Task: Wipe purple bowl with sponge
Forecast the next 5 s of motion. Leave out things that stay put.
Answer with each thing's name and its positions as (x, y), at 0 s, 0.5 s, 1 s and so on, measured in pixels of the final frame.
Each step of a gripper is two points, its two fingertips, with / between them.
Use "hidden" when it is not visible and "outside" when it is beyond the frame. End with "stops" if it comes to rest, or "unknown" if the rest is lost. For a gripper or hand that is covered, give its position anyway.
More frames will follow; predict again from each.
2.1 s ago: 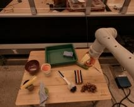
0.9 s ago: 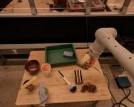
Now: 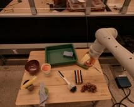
robot's right gripper: (94, 59)/(83, 64) (91, 55)/(81, 64) (91, 54)/(81, 64) (84, 46)/(77, 57) (81, 43)/(76, 55) (76, 44)/(75, 57) (73, 45)/(73, 57) (70, 44)/(71, 56) (68, 45)/(69, 56) (67, 48)/(68, 58) (67, 50)/(67, 59)

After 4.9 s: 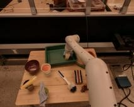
blue sponge: (68, 54) (68, 54) (68, 54) (68, 54) (67, 51) (66, 48) (65, 47) (65, 47) (64, 47) (61, 48) (60, 49)
robot's right gripper: (67, 50)/(67, 59) (68, 50)/(68, 59) (71, 51)/(70, 59) (71, 53)/(70, 57) (70, 53)/(70, 53) (69, 50)/(69, 51) (68, 49)/(68, 50) (68, 49)/(68, 50) (68, 49)/(68, 50) (65, 51)/(65, 52) (65, 51)/(64, 52)

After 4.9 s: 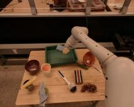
blue sponge: (61, 48) (55, 51) (48, 53) (47, 53) (44, 54) (42, 56) (38, 65) (35, 67) (35, 66) (39, 65) (37, 66)
white paper cup holding orange fruit: (46, 69) (46, 69) (46, 69) (46, 69) (46, 69) (46, 69) (46, 69) (45, 68) (44, 68) (44, 67) (45, 68)
robot's right gripper: (65, 51)/(65, 52) (58, 54)/(58, 55) (51, 56)/(50, 57) (50, 56)/(49, 57) (42, 55)/(41, 56) (42, 56)/(41, 57) (37, 65)/(36, 66) (32, 68)/(31, 69) (33, 67)/(32, 68) (39, 65)/(38, 66) (35, 67)/(34, 68)

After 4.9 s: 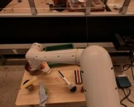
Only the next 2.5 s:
blue sponge: (38, 66) (33, 66) (34, 66) (34, 65) (34, 64) (33, 66)
robot's right gripper: (37, 67)/(36, 68) (31, 66)/(30, 68) (33, 67)/(32, 68) (35, 66)/(34, 67) (33, 64)/(32, 65) (32, 65)/(31, 66)

